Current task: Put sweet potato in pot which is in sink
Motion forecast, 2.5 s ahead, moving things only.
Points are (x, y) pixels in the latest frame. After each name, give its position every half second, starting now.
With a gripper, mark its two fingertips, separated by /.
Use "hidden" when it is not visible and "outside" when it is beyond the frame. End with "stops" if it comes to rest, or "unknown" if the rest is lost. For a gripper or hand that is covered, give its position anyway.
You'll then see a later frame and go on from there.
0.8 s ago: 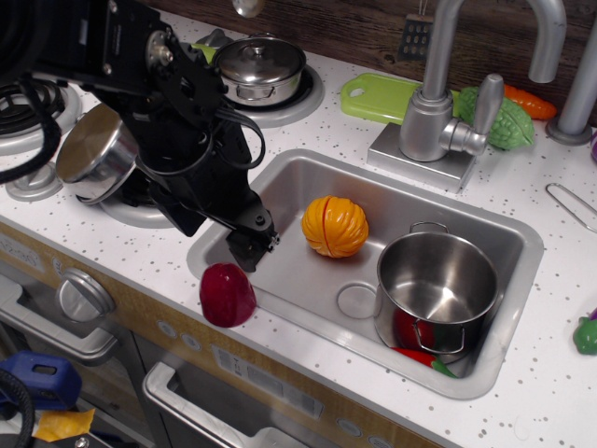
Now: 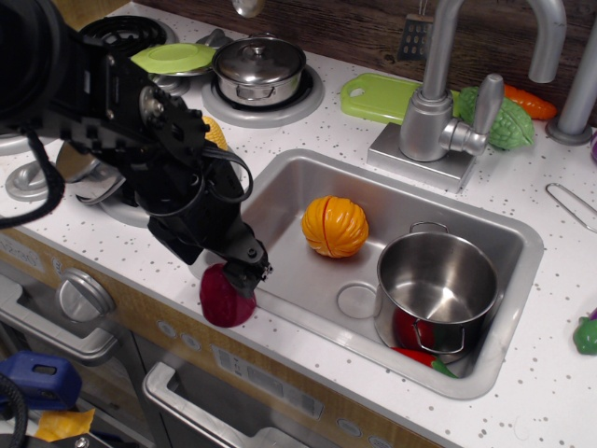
dark red sweet potato: (228, 295) (226, 294) (226, 286) (260, 243) (351, 217) (427, 213)
black gripper: (189, 260)/(246, 293) (193, 276)/(248, 304) (196, 279)/(250, 304) (230, 232)/(287, 262) (321, 206)/(379, 237) (398, 201)/(457, 231)

